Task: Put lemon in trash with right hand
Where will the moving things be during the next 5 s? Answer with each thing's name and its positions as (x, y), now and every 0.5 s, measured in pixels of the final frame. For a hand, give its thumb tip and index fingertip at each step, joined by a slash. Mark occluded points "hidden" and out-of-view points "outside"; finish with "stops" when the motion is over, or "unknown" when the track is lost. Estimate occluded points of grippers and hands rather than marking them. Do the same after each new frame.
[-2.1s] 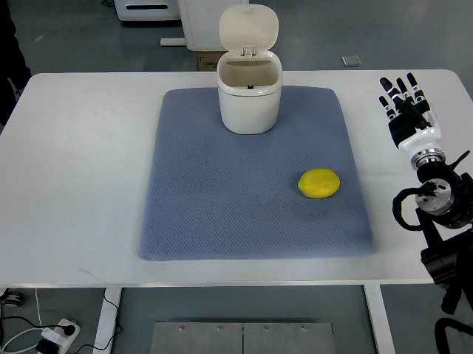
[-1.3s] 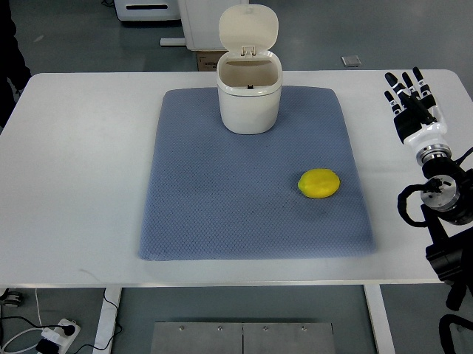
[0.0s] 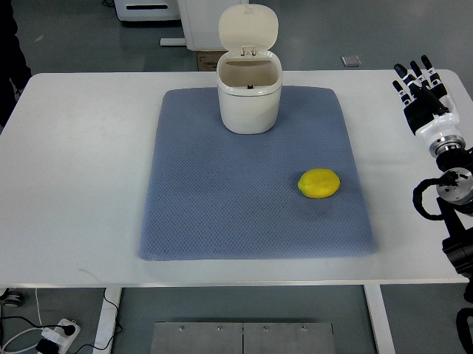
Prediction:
yellow lemon: (319, 184) (319, 184) (319, 184) (319, 184) (319, 184) (319, 184) (319, 184) (319, 184) (320, 181) (323, 170) (331, 136)
black and white robot hand: (397, 66)/(423, 57) (394, 65)/(424, 49) (363, 90)/(388, 53) (339, 122)/(355, 69) (324, 162)/(328, 101) (318, 184)/(313, 120) (317, 196)/(311, 135) (316, 202)/(308, 149) (318, 197)/(309, 155) (321, 182)/(313, 151) (328, 147)/(322, 119)

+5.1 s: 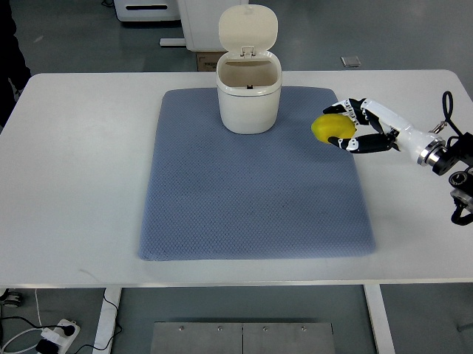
yellow lemon: (333, 128) (314, 81) (295, 44) (276, 47) (260, 50) (262, 65) (262, 63) hidden hidden hidden hidden
black and white robot hand: (330, 139)/(324, 111) (308, 92)/(304, 63) (287, 55)/(284, 25) (268, 58)/(265, 28) (251, 62)/(248, 32) (253, 76)/(250, 48) (253, 73)/(252, 46) (255, 79)/(255, 31) (280, 72)/(286, 21) (311, 62)/(325, 13) (348, 38)/(375, 4)

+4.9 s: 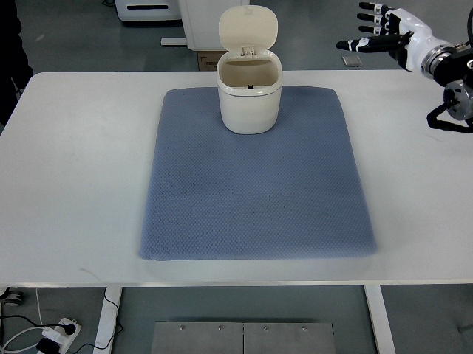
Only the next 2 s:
black and white robot hand: (338, 45)/(361, 5) (383, 32)/(420, 8) (391, 59)/(426, 33) (365, 93)/(393, 68) (339, 127)/(361, 102)

